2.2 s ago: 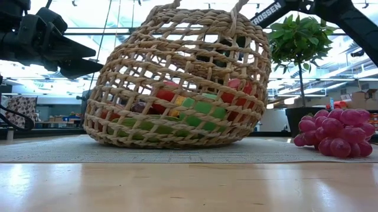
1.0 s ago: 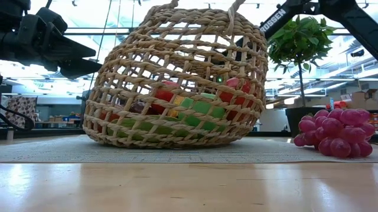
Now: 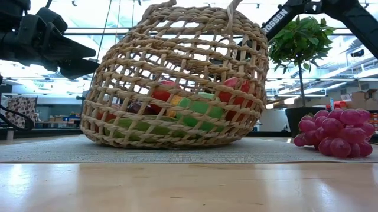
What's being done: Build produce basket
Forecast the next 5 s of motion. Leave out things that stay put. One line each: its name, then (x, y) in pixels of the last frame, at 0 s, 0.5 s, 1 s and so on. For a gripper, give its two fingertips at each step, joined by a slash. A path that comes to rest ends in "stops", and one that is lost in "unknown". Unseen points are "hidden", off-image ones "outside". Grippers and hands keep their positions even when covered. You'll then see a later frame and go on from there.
orange fruit: hidden (251, 129) (258, 129) (260, 129) (260, 129) (260, 129) (260, 129) (260, 129) (257, 128) (255, 127) (253, 123)
robot's right gripper: (204, 120)/(214, 128) (231, 118)/(240, 129) (239, 123)/(245, 131) (222, 122)/(226, 128) (199, 100)/(200, 109) (230, 97)/(232, 106) (263, 87)/(261, 98) (264, 105)/(260, 110) (253, 119)/(253, 122) (258, 133)/(259, 133) (254, 126)/(256, 127)

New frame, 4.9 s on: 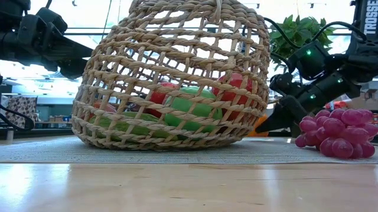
orange fruit: (255, 125) (251, 96) (260, 56) (260, 37) (258, 25) (256, 12) (247, 3) (245, 1) (222, 16) (193, 34) (168, 55)
robot's right gripper: (256, 129)/(257, 129) (251, 100)/(255, 103) (262, 53)/(262, 62) (274, 13)/(266, 30) outside/(272, 6) (262, 7)/(257, 26) (248, 10)/(252, 12) (245, 14)/(250, 7) (232, 1)/outside (199, 16)/(206, 2) (177, 64)/(174, 50)

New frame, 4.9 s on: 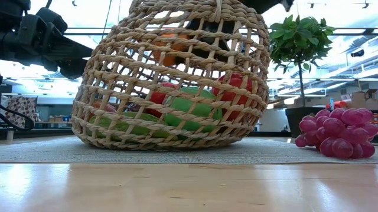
orange fruit: (170, 49) (166, 67) (146, 102) (141, 110) stops
robot's left gripper: (106, 69)/(97, 56) (106, 69)/(97, 56) (106, 69)/(97, 56) (106, 69)/(97, 56) (106, 69)/(97, 56) (106, 69)/(97, 56) (106, 69)/(97, 56) (106, 69)/(97, 56) (106, 69)/(97, 56) (105, 70)/(98, 51) (107, 39)/(99, 23)
robot's right gripper: (177, 58)/(177, 43) (178, 78)/(175, 65) (181, 56)/(181, 43) outside outside/(253, 3) outside/(283, 23) (304, 11)/(285, 34) (300, 16)/(285, 33) stops

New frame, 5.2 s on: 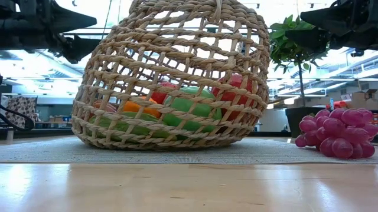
robot's left gripper: (108, 44)/(99, 24) (108, 50)/(106, 32) (117, 76)/(129, 74) (138, 95)/(150, 89) (159, 101)/(169, 96) (169, 99)/(177, 92) (170, 106)/(177, 102) (171, 117)/(178, 114) (169, 122)/(176, 121) (171, 123)/(176, 123) (171, 116)/(174, 116)

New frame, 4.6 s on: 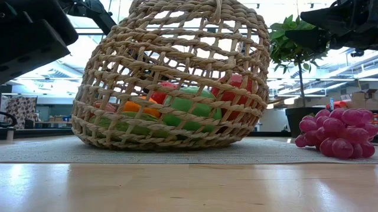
red apple: hidden hidden (180, 55) (191, 23) (193, 14) hidden hidden hidden hidden hidden hidden
robot's left gripper: (171, 123)/(175, 123) (173, 106)/(176, 107) (180, 54)/(182, 52) (191, 22)/(190, 14) (193, 4)/outside outside outside outside outside outside outside

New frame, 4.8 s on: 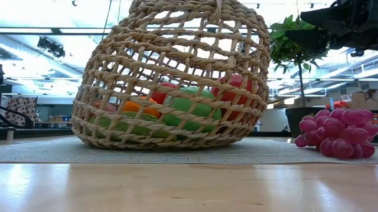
red apple: hidden hidden hidden hidden hidden hidden hidden hidden hidden (184, 16) (189, 35)
robot's left gripper: outside outside outside outside (187, 0)/outside outside (185, 1)/outside outside (172, 3)/outside (178, 20)/(186, 1) (184, 44)/(190, 26)

